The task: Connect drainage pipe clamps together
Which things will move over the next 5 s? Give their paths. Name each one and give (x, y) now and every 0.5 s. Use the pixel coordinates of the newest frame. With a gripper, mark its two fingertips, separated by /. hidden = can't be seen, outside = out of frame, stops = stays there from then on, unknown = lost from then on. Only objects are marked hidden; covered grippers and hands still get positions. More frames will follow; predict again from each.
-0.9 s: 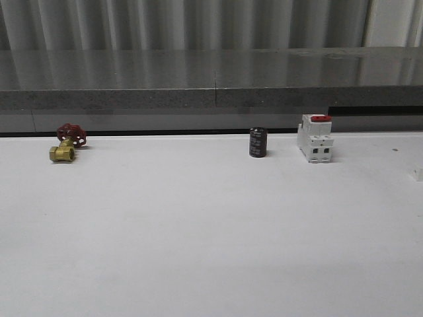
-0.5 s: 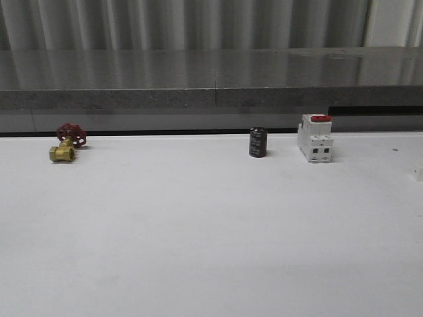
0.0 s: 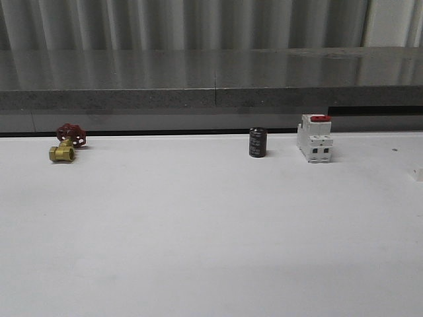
robot's left gripper: outside outside outside outside outside outside outside outside outside outside (47, 164)/(59, 163)

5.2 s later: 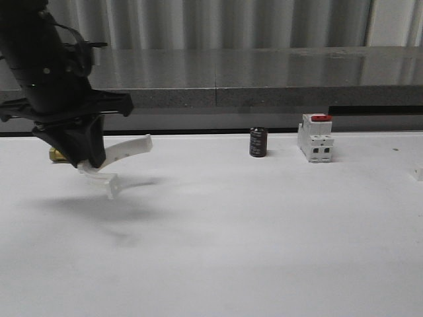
white half-ring pipe clamp: (114, 166) (140, 182) (142, 199) (142, 203) stops
robot's left gripper: (84, 164)/(96, 164) (115, 180)/(127, 180) (118, 197)/(130, 198) (112, 198)/(138, 198) (94, 146)/(131, 144) outside outside stops

